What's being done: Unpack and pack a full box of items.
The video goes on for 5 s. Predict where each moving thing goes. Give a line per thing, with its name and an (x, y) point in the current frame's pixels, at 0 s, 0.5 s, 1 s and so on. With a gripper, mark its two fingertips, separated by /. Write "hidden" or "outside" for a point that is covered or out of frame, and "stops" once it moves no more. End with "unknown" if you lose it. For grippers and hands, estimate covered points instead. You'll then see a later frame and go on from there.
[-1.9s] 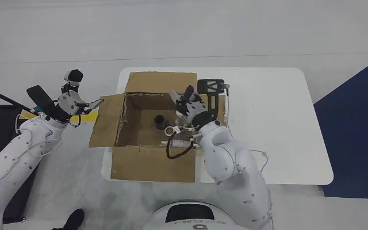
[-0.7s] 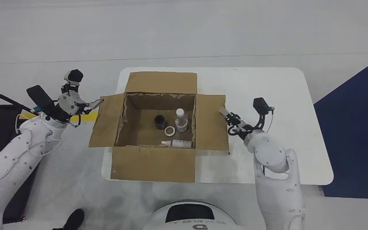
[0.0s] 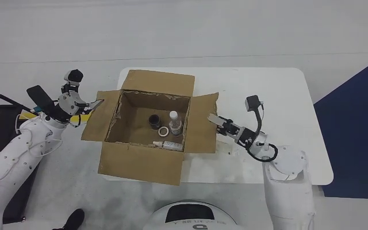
clear water bottle: (175, 124) (175, 124) (175, 124) (175, 124) (174, 126) (169, 130) (165, 135) (163, 137) (163, 137) (160, 136) (156, 135)
robot's left gripper: (75, 68)/(103, 101) (75, 68)/(104, 101) (135, 74)/(143, 116) (170, 76)/(171, 117) (182, 77)/(180, 113) (178, 90)/(169, 125) (170, 107)/(157, 139) (146, 74)/(146, 116) (89, 79)/(106, 113) (74, 89)/(95, 115) (78, 89)/(98, 114)
robot's right gripper: (207, 116)/(212, 120) (205, 109)/(212, 116) (218, 113)/(221, 119) (223, 117)/(225, 123) (223, 117)/(225, 123) (223, 117)/(225, 123) (223, 117)/(225, 123) (223, 117)/(225, 123) (223, 117)/(225, 123) (204, 117)/(209, 125) (176, 141)/(178, 134)

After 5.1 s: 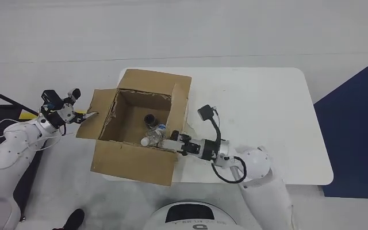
cardboard box: (144, 122) (144, 122) (144, 122) (149, 123) (172, 127) (181, 129) (181, 129) (181, 129) (181, 129) (181, 129) (180, 135)
clear water bottle: (156, 135) (156, 135) (156, 134) (158, 135) (173, 140) (179, 141) stops
black cylindrical container: (151, 121) (151, 121) (151, 121) (156, 121) (181, 125) (190, 126) stops
robot's left gripper: (77, 88)/(98, 113) (72, 102)/(93, 124) (70, 109)/(95, 123) (101, 80)/(122, 100) (130, 82)/(149, 108) (123, 74)/(146, 100) (121, 71)/(145, 98) (121, 71)/(145, 98) (129, 77)/(149, 106) (124, 78)/(146, 107) (112, 75)/(137, 102)
robot's right gripper: (163, 144)/(169, 137) (138, 135)/(157, 135) (137, 134)/(157, 134) (142, 130)/(160, 131) (186, 117)/(194, 114) (217, 125)/(218, 120) (217, 125)/(218, 120) (221, 119)/(221, 117) (256, 78)/(251, 96) (240, 74)/(230, 92) (226, 97)/(220, 111)

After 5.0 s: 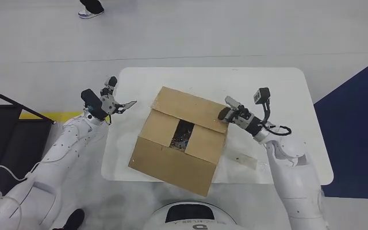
cardboard box: (180, 135) (180, 135) (179, 135) (170, 132) (170, 132) (169, 131) (169, 130) (169, 130) stops
clear water bottle: (179, 141) (179, 141) (178, 141) (171, 140) (171, 140) (170, 139) (170, 139) (170, 139) stops
clear packing tape strip: (239, 158) (239, 158) (239, 157) (227, 139) stops
robot's left gripper: (112, 75)/(137, 102) (112, 75)/(137, 102) (112, 76)/(136, 102) (106, 78)/(131, 102) (105, 85)/(127, 111) (107, 70)/(132, 94) (110, 83)/(131, 110) (121, 112)/(130, 144) (126, 120)/(133, 155) (117, 106)/(131, 141) (130, 123)/(134, 158)
robot's right gripper: (226, 97)/(220, 111) (254, 96)/(244, 109) (231, 87)/(227, 108) (211, 70)/(206, 92) (214, 74)/(210, 95) (226, 70)/(217, 91) (243, 72)/(227, 92) (239, 67)/(225, 88) stops

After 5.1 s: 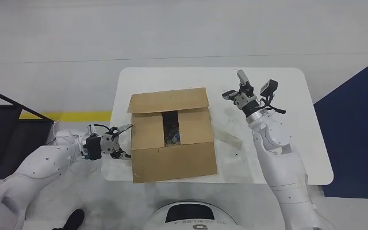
cardboard box: (172, 131) (176, 120) (175, 113) (176, 112) (176, 112) (177, 112) (179, 113) stops
clear water bottle: (173, 139) (178, 133) hidden hidden hidden hidden hidden hidden hidden hidden hidden
clear packing tape strip: (228, 139) (231, 138) (231, 137) (231, 137) (231, 137) (232, 138) (234, 138) (235, 139) (235, 139) (235, 139) (233, 132)
robot's left gripper: (131, 123)/(134, 159) (124, 107)/(137, 144) (114, 86)/(135, 119) (116, 71)/(140, 101) (120, 65)/(144, 92) (108, 56)/(136, 82) (134, 67)/(154, 97) stops
robot's right gripper: (240, 69)/(226, 89) (242, 69)/(227, 89) (246, 68)/(230, 88) (255, 68)/(232, 84) (256, 71)/(233, 87) (257, 71)/(233, 86) (254, 71)/(232, 87) (258, 74)/(234, 89) (255, 77)/(242, 90) (255, 78)/(241, 91) (227, 110)/(250, 112)

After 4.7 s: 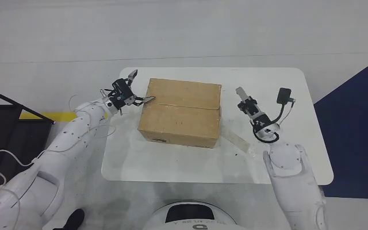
cardboard box: (181, 113) (179, 113) (178, 112) (177, 111) (177, 111) (177, 111) (177, 111) (177, 111) (177, 111) (174, 111) (172, 111)
clear packing tape strip: (235, 139) (231, 128) (226, 117) (222, 105) (227, 96) (215, 98) (198, 97) (188, 92) (187, 93) (185, 93) (183, 93)
robot's right gripper: (237, 87)/(242, 98) (218, 122)/(244, 118) (207, 119)/(232, 114) (210, 101)/(233, 101) (215, 94)/(239, 97) (213, 92)/(244, 96) (182, 100)/(218, 94) (182, 87)/(220, 88) (209, 92)/(229, 98) (198, 92)/(218, 103) (196, 90)/(213, 98)

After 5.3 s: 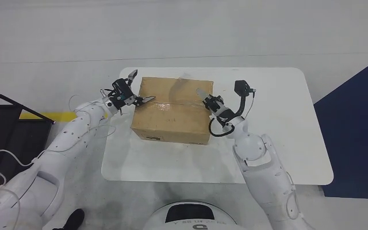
cardboard box: (173, 111) (173, 111) (173, 111) (173, 111) (173, 111) (173, 111) (173, 111) (176, 111) (183, 113) (190, 114) (190, 114)
clear packing tape strip: (184, 93) (184, 93) (184, 93) (184, 93) (184, 93) (185, 95) (185, 95) (188, 95) (196, 97) (202, 98) (202, 98)
robot's left gripper: (136, 68)/(155, 98) (136, 68)/(155, 98) (136, 68)/(155, 98) (136, 68)/(155, 98) (136, 68)/(155, 98) (115, 63)/(140, 89) (105, 74)/(129, 98) (123, 74)/(144, 100) (138, 75)/(156, 104) (145, 74)/(161, 104) (130, 71)/(150, 99)
robot's right gripper: (196, 88)/(212, 97) (182, 91)/(200, 100) (176, 91)/(191, 102) (175, 91)/(186, 106) (167, 90)/(178, 106) (168, 86)/(177, 104) (160, 86)/(172, 104) (158, 85)/(170, 103) (156, 86)/(169, 103) (155, 85)/(168, 103) (151, 85)/(165, 103)

